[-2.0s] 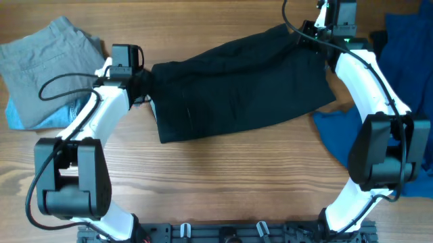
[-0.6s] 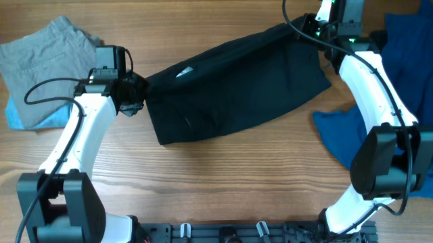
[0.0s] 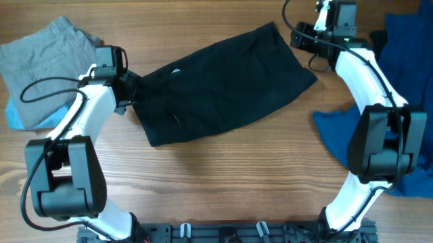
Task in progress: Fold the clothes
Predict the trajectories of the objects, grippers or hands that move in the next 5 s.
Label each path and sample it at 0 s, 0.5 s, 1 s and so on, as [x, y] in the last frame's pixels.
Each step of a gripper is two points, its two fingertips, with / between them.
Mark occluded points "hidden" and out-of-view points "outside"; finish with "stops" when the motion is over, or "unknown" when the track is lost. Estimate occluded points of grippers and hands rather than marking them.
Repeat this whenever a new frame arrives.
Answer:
black shorts: [225, 89] [225, 89] [239, 92] [225, 101] [211, 109] [209, 111] [228, 114] [233, 115] [233, 115] [232, 118] [232, 120]
robot's left gripper: [122, 102]/[134, 81] [148, 133]/[169, 112] [155, 110]/[176, 92] [162, 125]/[162, 125] [164, 85]/[165, 85] [167, 85]/[167, 84] [212, 87]/[212, 86] [231, 75]/[245, 68] [194, 77]/[210, 67] [177, 139]/[190, 133] [172, 97]/[201, 87]
robot's right gripper: [292, 35]/[311, 40] [294, 87]/[299, 89] [317, 101]/[319, 102] [311, 74]/[312, 74] [200, 132]/[200, 132] [246, 101]/[246, 101] [274, 125]/[274, 125] [286, 129]/[286, 129] [247, 120]/[247, 120] [269, 123]/[274, 124] [274, 107]/[284, 108]

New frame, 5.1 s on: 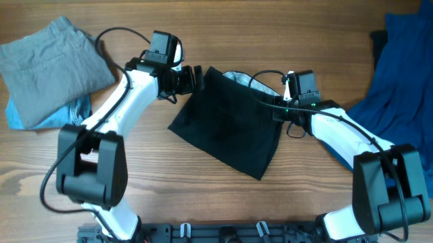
black shorts: [231, 121] [197, 98] [160, 81] [121, 75] [82, 69] [58, 65] stops
robot's left gripper: [177, 89]/[206, 83] [213, 105]/[213, 105] [60, 31]/[61, 31] [4, 92]/[9, 84] [74, 66]/[98, 45] [132, 128]/[167, 119] [123, 136]/[157, 131] [123, 136]/[157, 131] [123, 137]/[157, 131] [123, 137]/[157, 131] [110, 137]/[143, 131]
robot's right gripper: [274, 108]/[285, 108] [274, 109]/[285, 109] [292, 91]/[308, 93] [292, 95]/[308, 97] [276, 94]/[305, 96] [294, 117]/[326, 122] [310, 127]/[343, 131] [309, 131]/[345, 129] [296, 130]/[333, 121] stops

